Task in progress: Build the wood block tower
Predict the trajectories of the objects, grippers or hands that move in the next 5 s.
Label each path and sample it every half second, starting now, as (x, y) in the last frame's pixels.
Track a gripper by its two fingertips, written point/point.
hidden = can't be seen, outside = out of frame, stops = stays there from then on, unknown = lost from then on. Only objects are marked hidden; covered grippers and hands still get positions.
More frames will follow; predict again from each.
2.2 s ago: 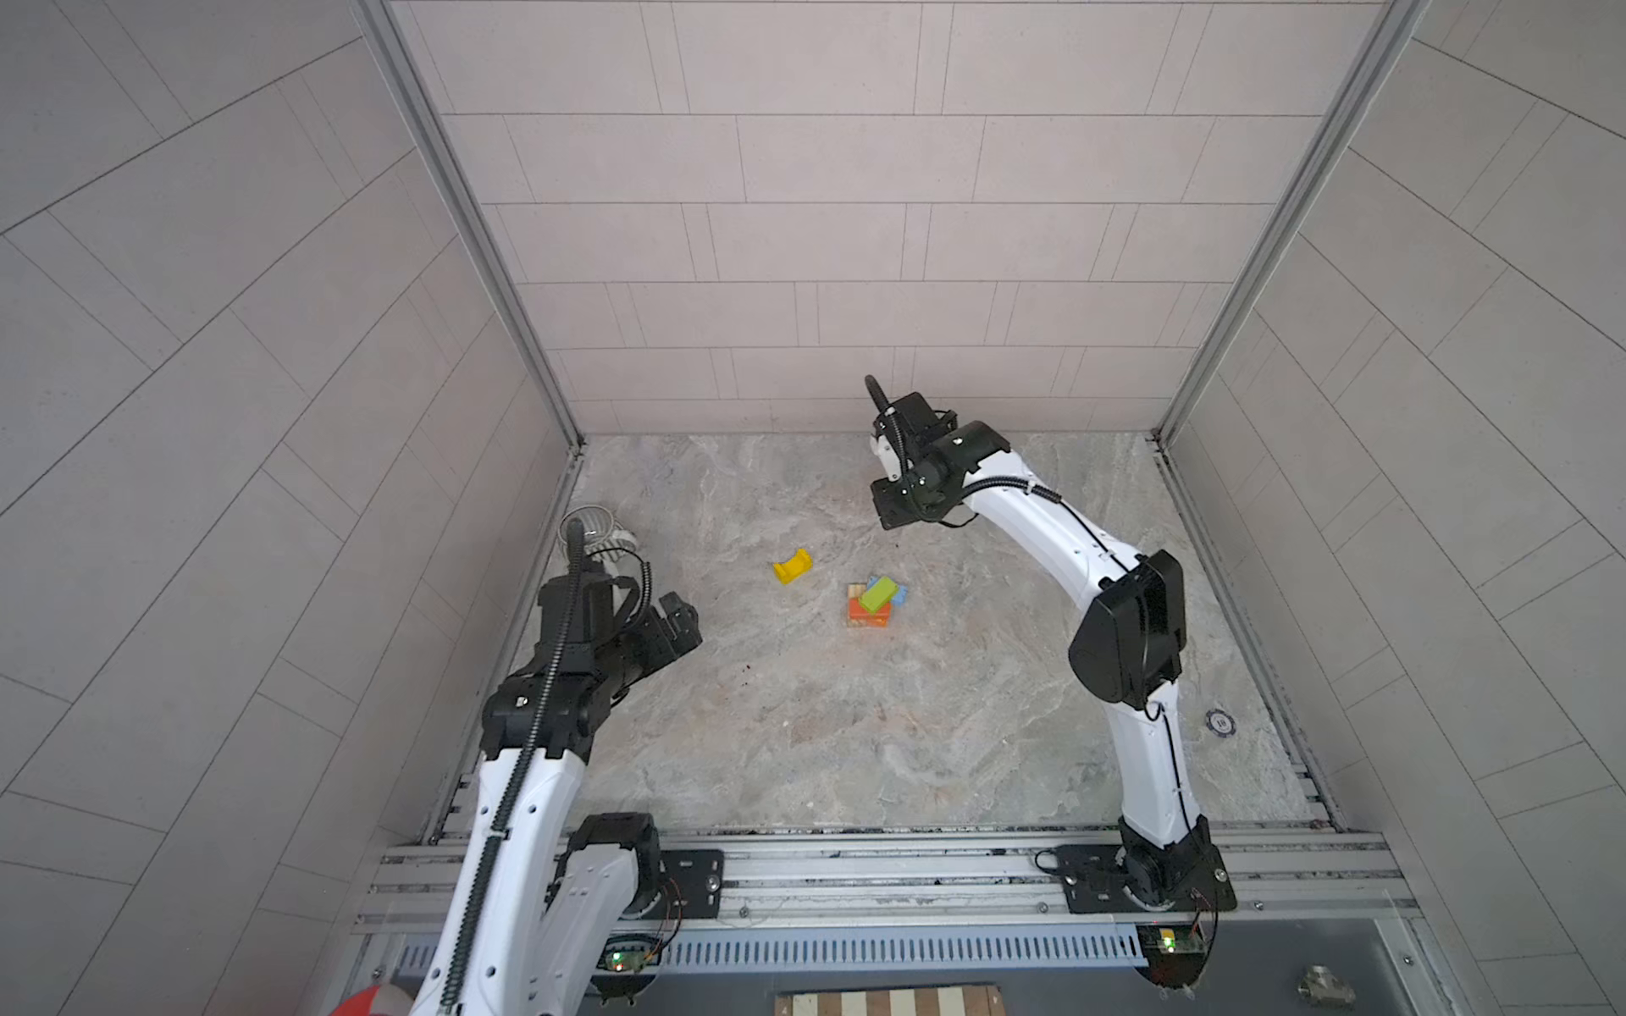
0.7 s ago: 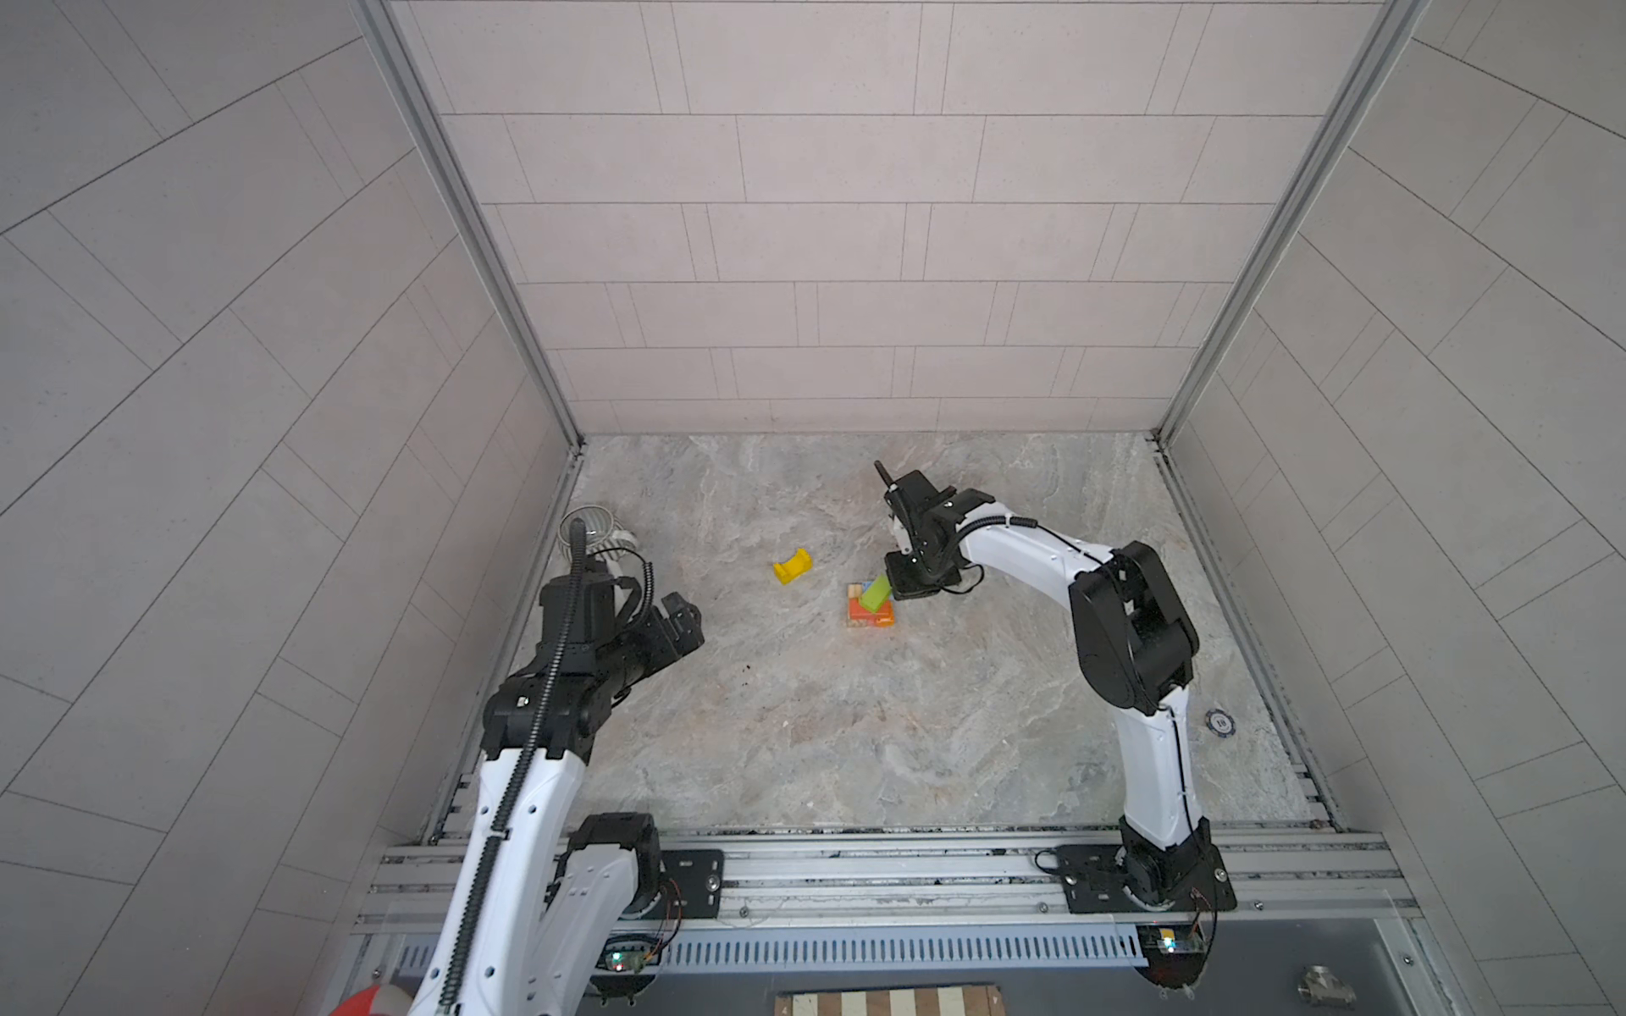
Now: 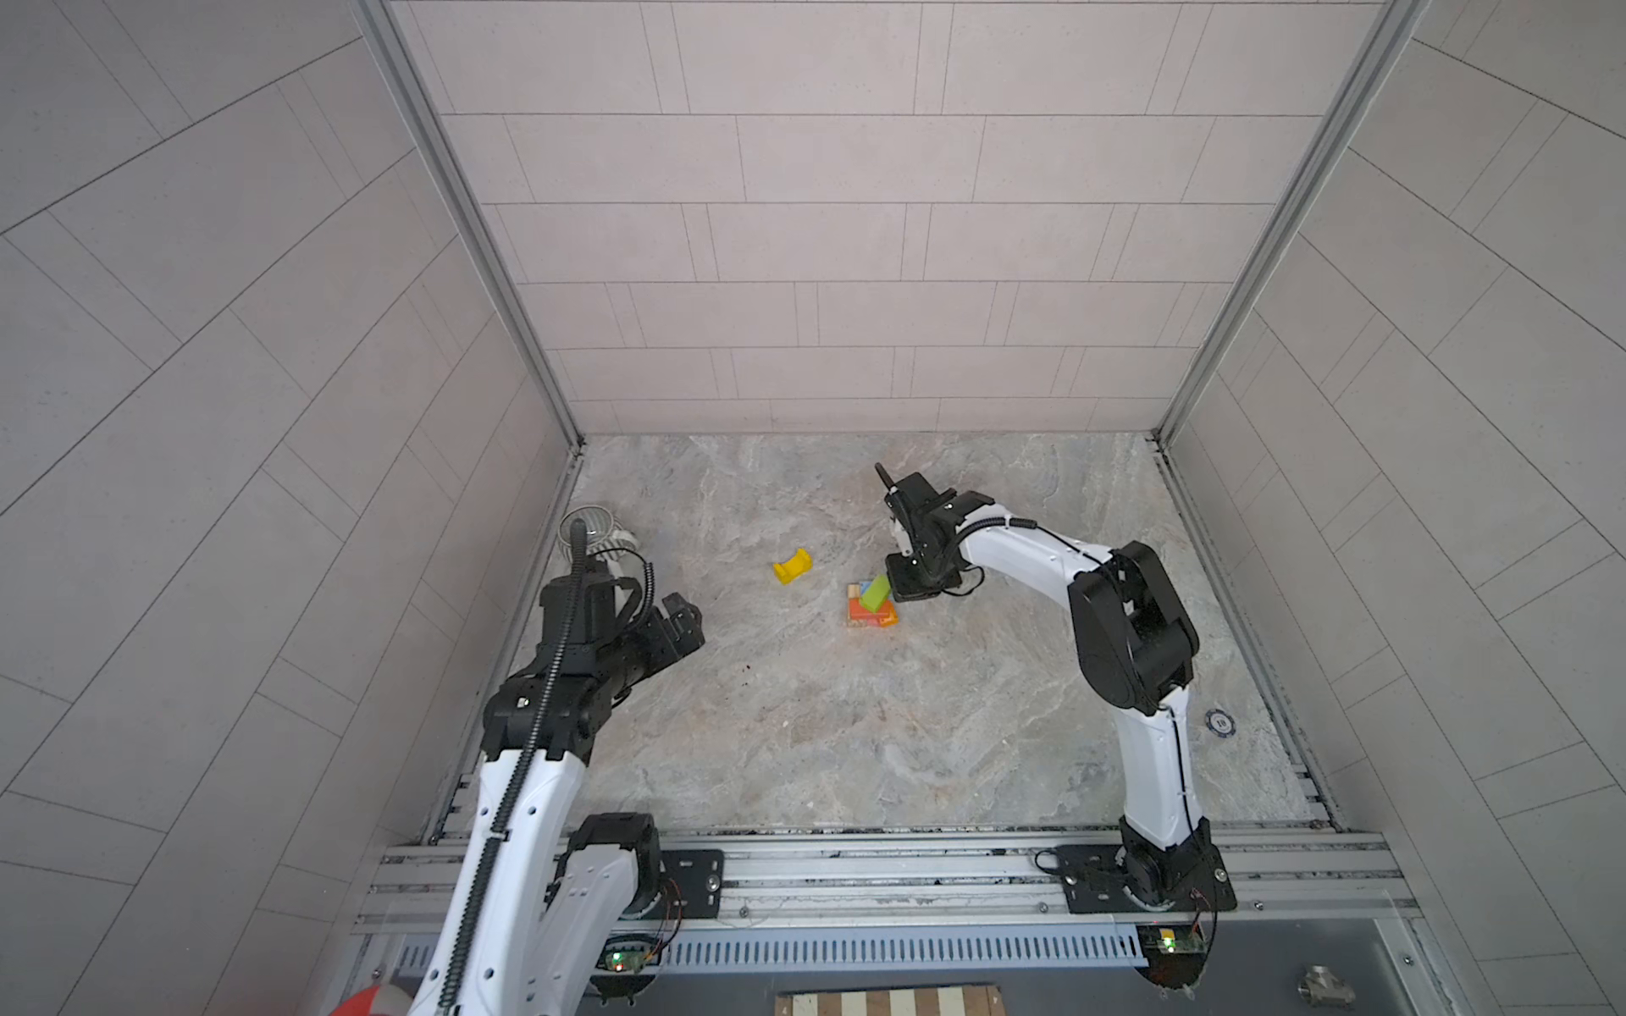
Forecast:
left gripper: (673, 599)/(699, 638) (673, 599)/(699, 638) (674, 599)/(699, 638) (675, 592)/(700, 630) (671, 563)/(696, 603) (671, 570)/(696, 611) stops
right gripper: (894, 587)/(899, 597) (892, 588)/(897, 598) (888, 582)/(893, 592) (866, 550)/(874, 560) (791, 539)/(806, 551) (772, 564)/(790, 582) (774, 564)/(791, 583) (780, 564)/(792, 580) (785, 564)/(795, 579) (818, 554)/(828, 569) (861, 574)/(871, 589)

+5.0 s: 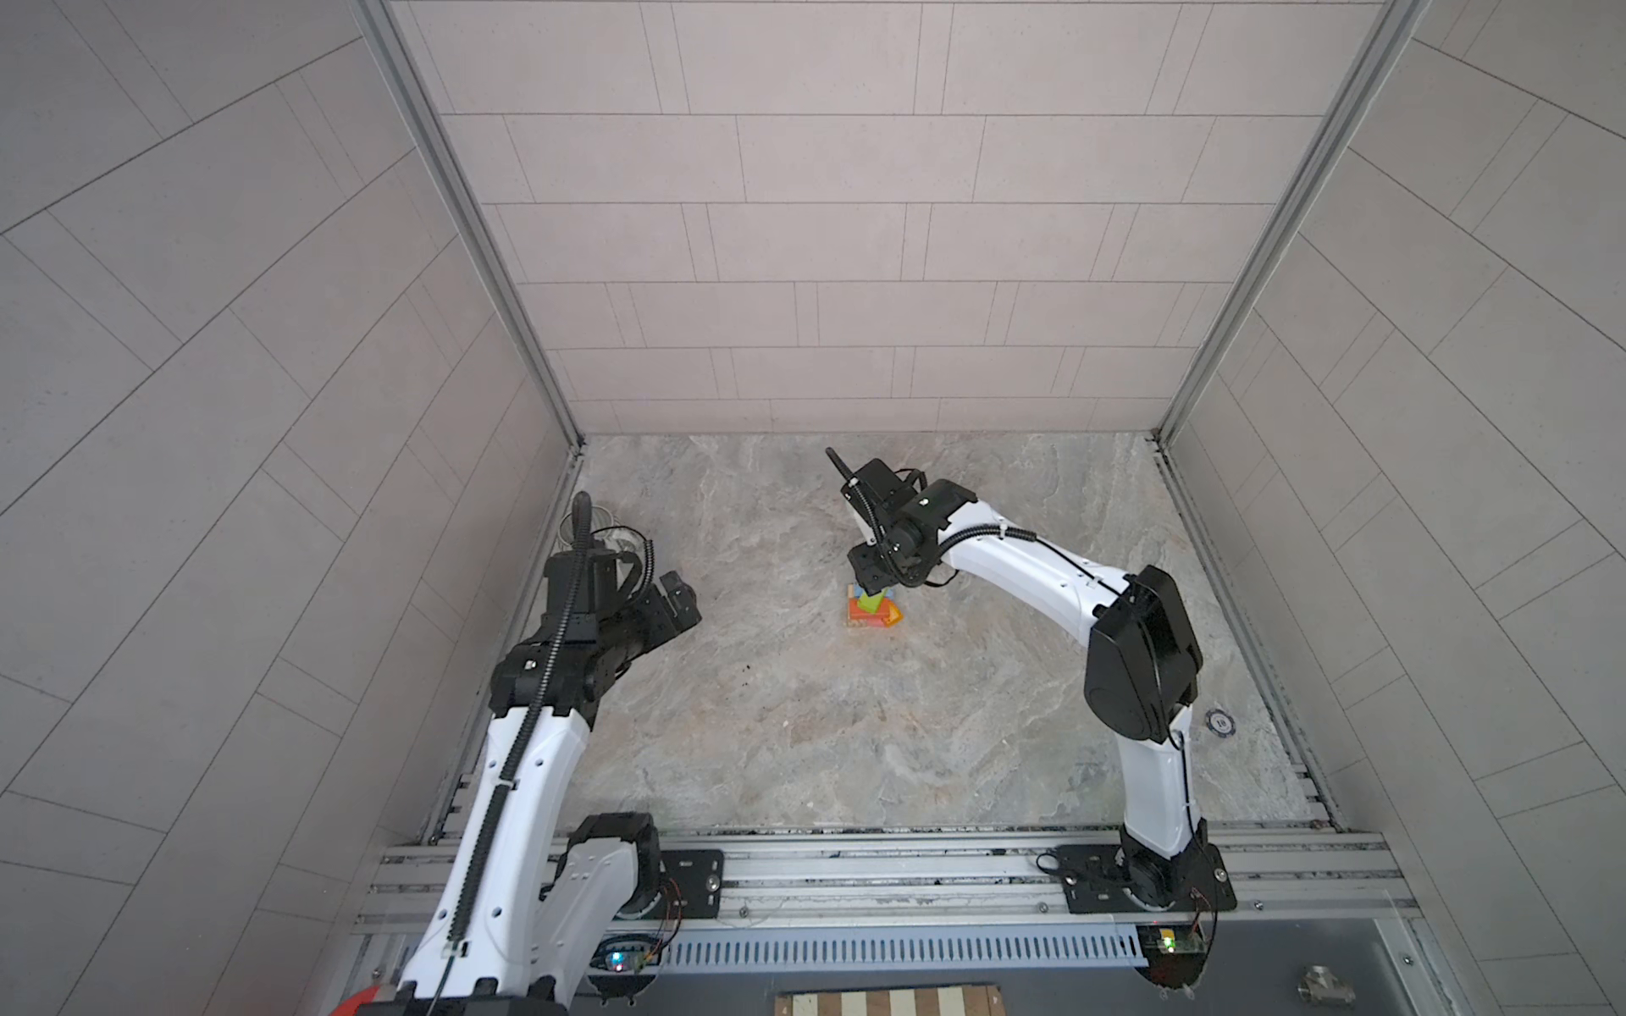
left gripper: (671, 577)/(696, 617) (673, 577)/(699, 617) (673, 577)/(699, 617) (675, 577)/(700, 617) (705, 583)/(724, 618) (767, 597)/(774, 619) (806, 603)/(807, 616) (833, 604)/(830, 614) (849, 602)/(844, 612) stops
right gripper: (861, 574)/(871, 589) (861, 579)/(871, 594) (861, 579)/(871, 594) (855, 574)/(868, 596) (892, 561)/(906, 583) (943, 564)/(951, 577) (929, 591)/(933, 599) (911, 605)/(914, 612) (902, 605)/(907, 612) stops

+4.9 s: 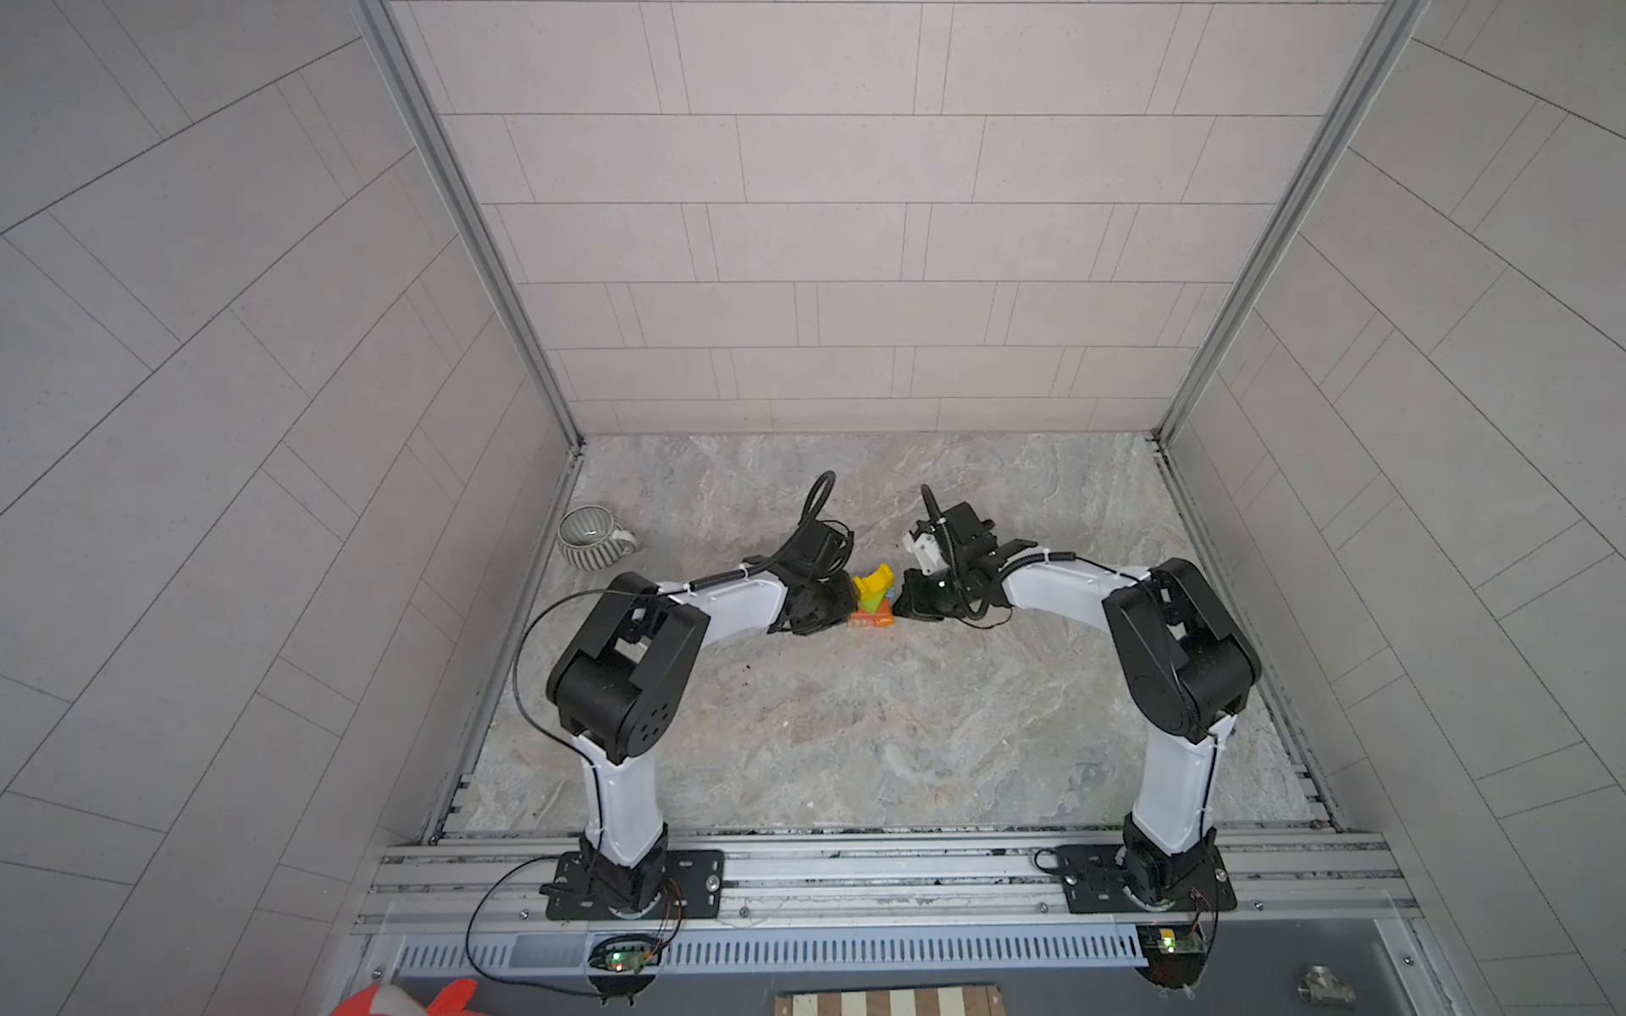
left gripper: (854, 602)/(849, 612) (854, 602)/(849, 612) (849, 599)/(844, 610) (846, 590)/(841, 600) (844, 580)/(839, 590) (844, 579)/(838, 589) (846, 581)/(841, 591) (850, 577)/(845, 587) (851, 579)/(846, 589) (848, 577)/(843, 588) (821, 556)/(818, 566)
right gripper: (892, 605)/(897, 612) (887, 605)/(892, 612) (894, 605)/(899, 612) (895, 595)/(900, 602) (897, 585)/(902, 593) (893, 586)/(898, 593) (890, 587)/(895, 594) (889, 587)/(894, 594) (889, 587)/(894, 594) (893, 587)/(898, 594) (922, 571)/(927, 579)

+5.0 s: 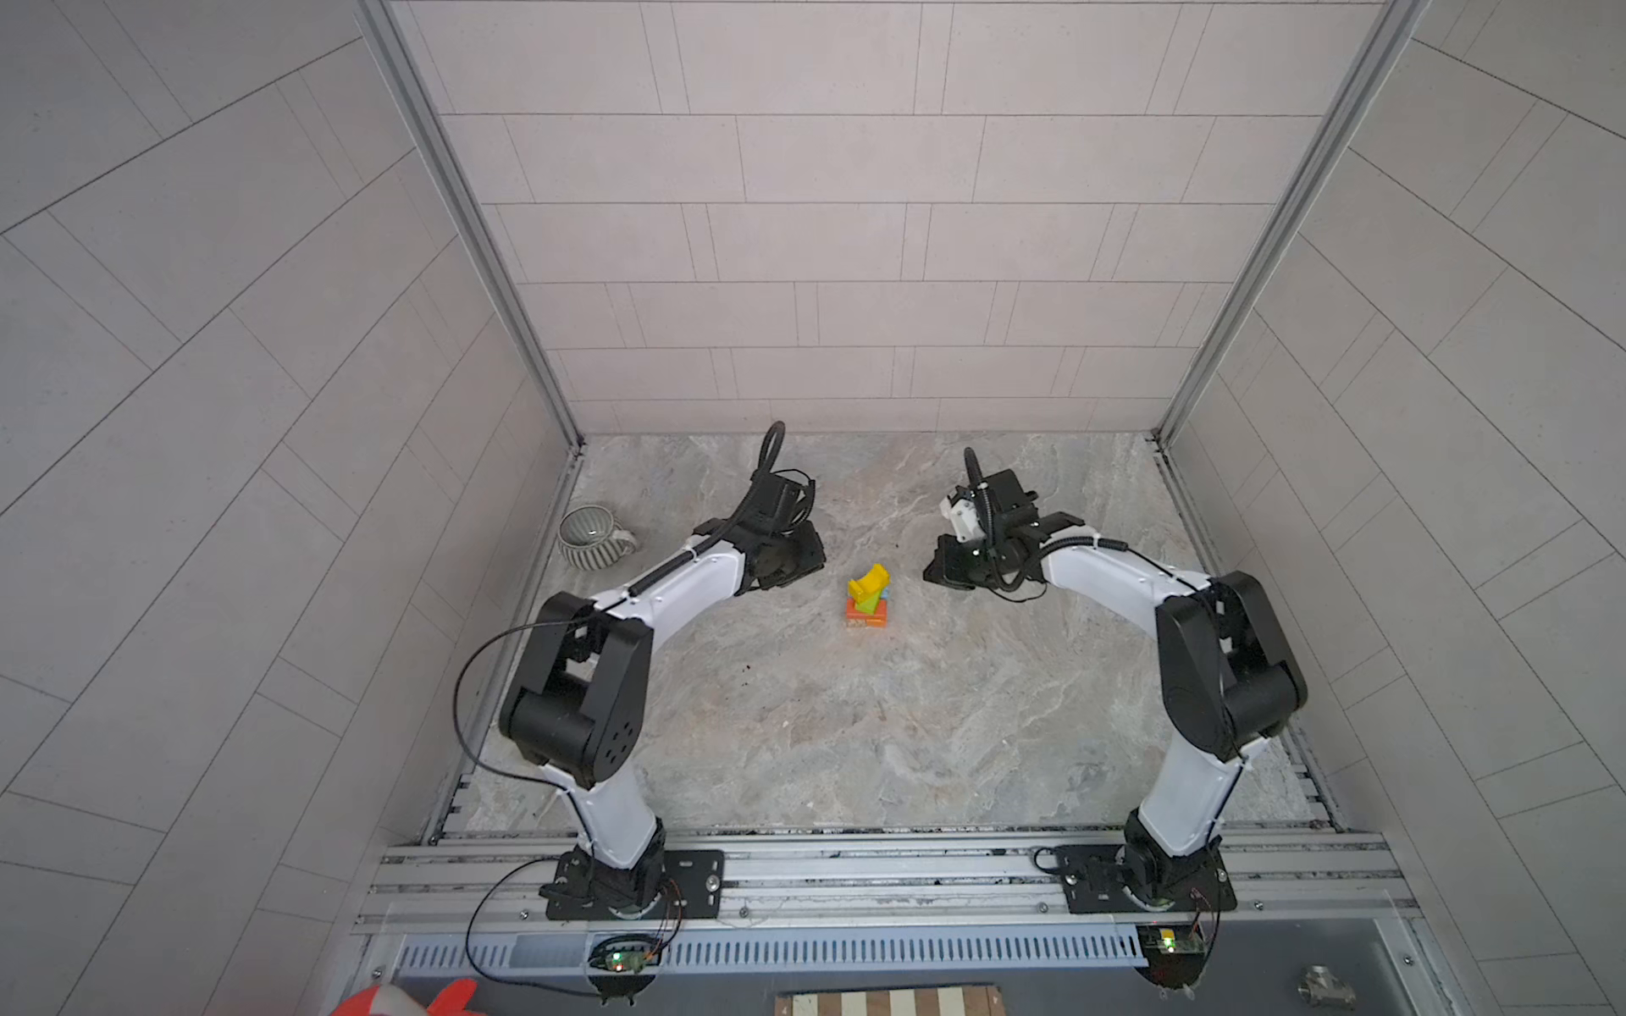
left gripper: (821, 556)/(818, 566) (747, 551)/(755, 571) (681, 584)/(701, 602) (679, 565)/(725, 570) (652, 570)/(728, 575) (630, 570)/(718, 571) stops
right gripper: (922, 571)/(927, 579) (996, 564)/(1011, 594) (1024, 610)/(1034, 653) (1063, 611)/(1096, 648) (1076, 601)/(1150, 617) (1067, 590)/(1146, 599) (1062, 566)/(1140, 574) stops

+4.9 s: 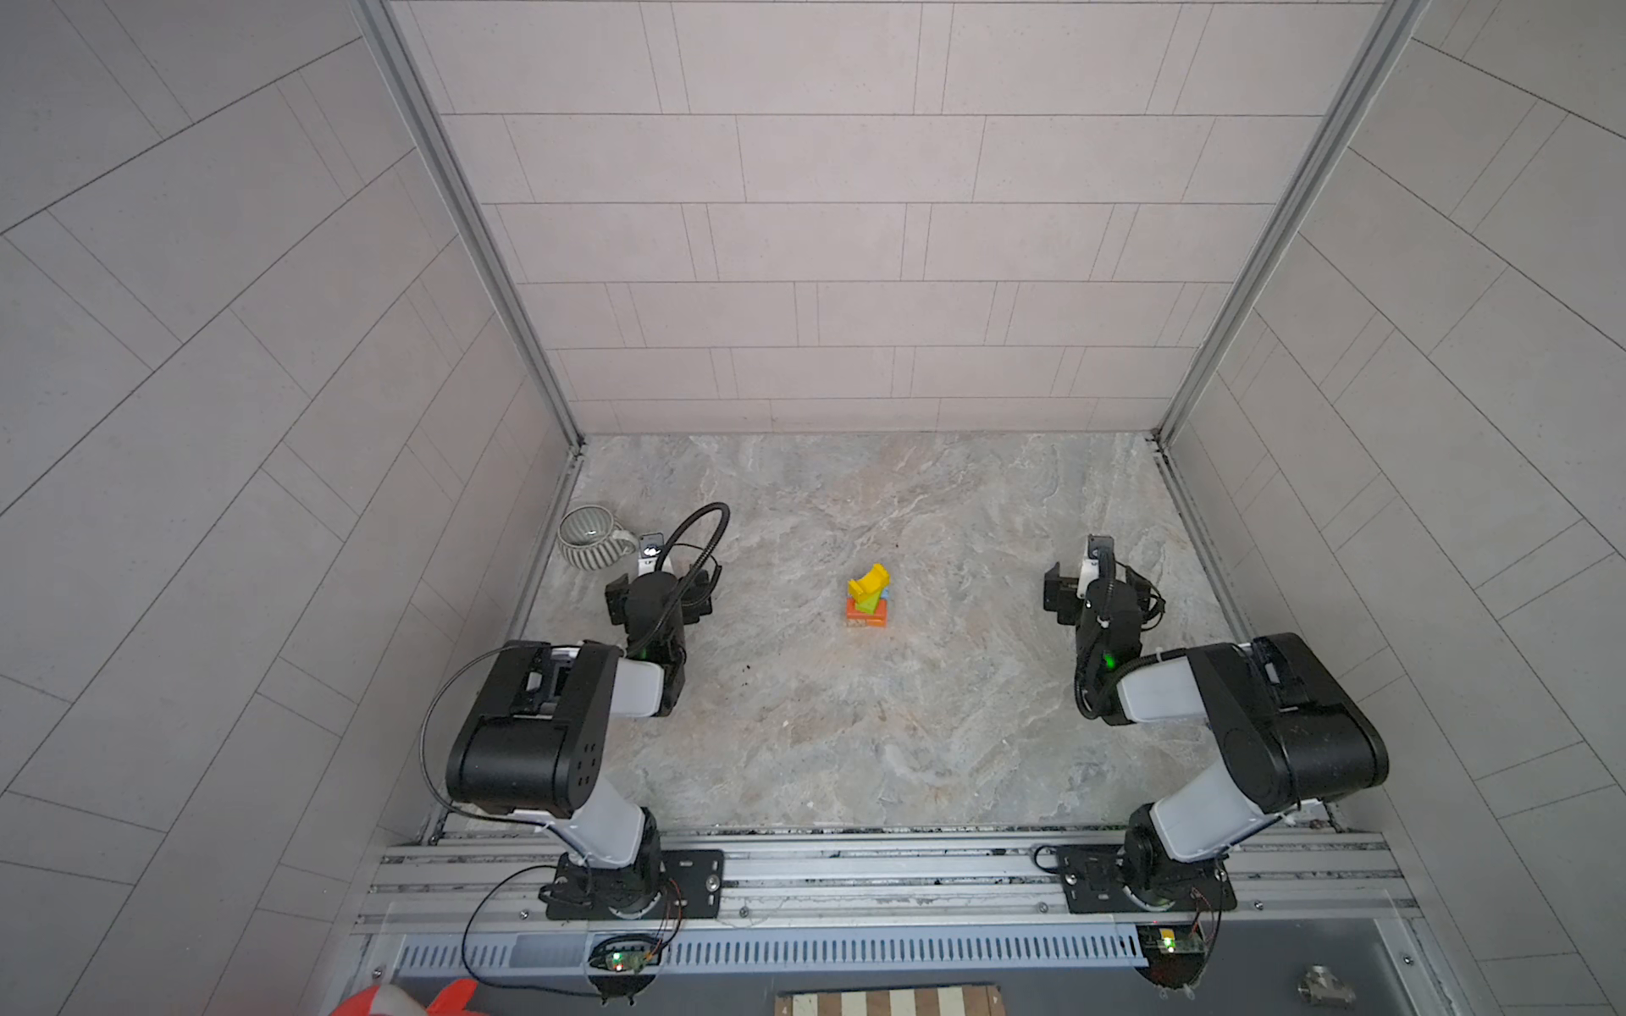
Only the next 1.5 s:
left gripper: (625, 574)/(719, 569) (625, 574)/(719, 569) (616, 601)/(712, 591) (612, 606)/(709, 595)

